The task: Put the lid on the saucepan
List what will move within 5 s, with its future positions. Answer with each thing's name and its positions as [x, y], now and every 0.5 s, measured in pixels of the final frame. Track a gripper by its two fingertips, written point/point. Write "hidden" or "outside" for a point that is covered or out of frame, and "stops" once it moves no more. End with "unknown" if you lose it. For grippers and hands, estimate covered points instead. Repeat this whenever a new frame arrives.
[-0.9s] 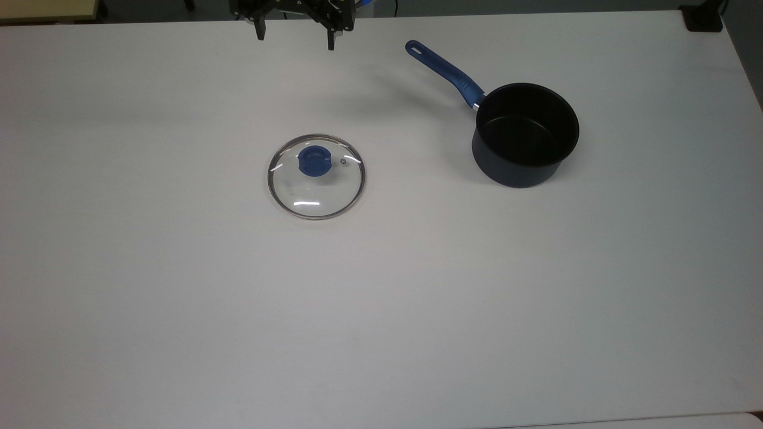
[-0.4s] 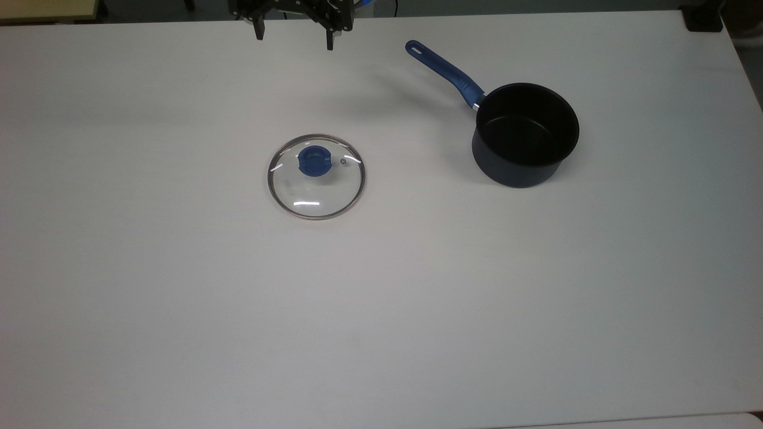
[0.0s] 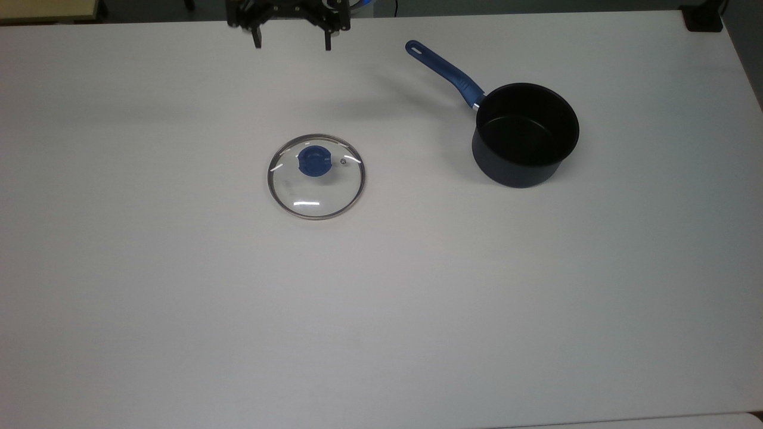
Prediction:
glass lid with blue knob: [316, 175] [316, 175] [316, 175] [316, 175] [314, 176] [343, 167] [458, 133] [523, 114] [530, 120] stops
gripper: [261, 45]/[325, 46] [270, 107]/[327, 101] [281, 145]/[333, 137] [285, 159]/[335, 151] [296, 167]/[334, 160] [315, 160]/[349, 154] [448, 120]/[482, 111] [516, 97]/[547, 88] [525, 105]/[556, 96] [517, 106]/[565, 93] [428, 95]/[485, 92]

